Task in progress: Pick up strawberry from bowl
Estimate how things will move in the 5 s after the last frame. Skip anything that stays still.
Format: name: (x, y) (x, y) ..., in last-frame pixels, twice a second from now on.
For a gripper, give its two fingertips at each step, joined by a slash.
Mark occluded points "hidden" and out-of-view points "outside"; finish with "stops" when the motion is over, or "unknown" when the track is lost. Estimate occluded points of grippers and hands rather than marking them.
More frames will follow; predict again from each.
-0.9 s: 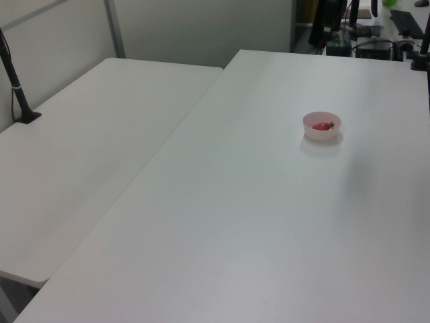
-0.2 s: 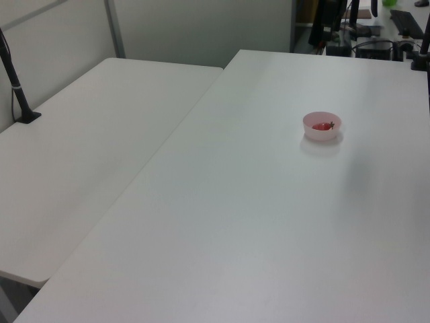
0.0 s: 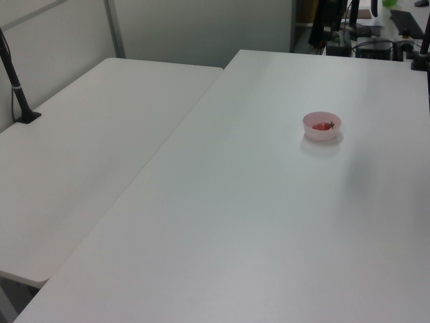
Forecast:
red strawberry: (323, 127) (323, 127) (323, 127) (323, 127) (323, 127) (323, 127) (322, 124) (332, 100) (345, 92) (345, 95) (332, 106)
gripper: (334, 32)/(326, 41) (339, 37)/(336, 48) (332, 76)/(328, 89) (333, 103)/(323, 114) (330, 117)/(320, 127) (328, 124)/(320, 132) (325, 123)/(319, 130) (333, 99)/(328, 104) (356, 85)/(353, 90) (342, 94)/(339, 99) (334, 105)/(331, 111)

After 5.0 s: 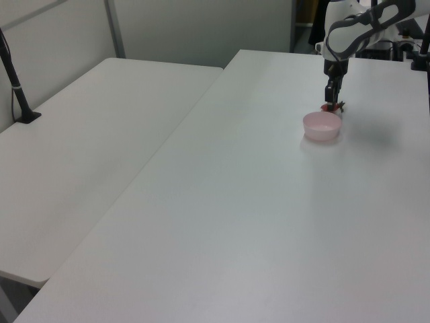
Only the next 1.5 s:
gripper: (334, 104)/(330, 110) (337, 75)/(328, 85) (352, 37)/(340, 45) (339, 37)/(328, 46)

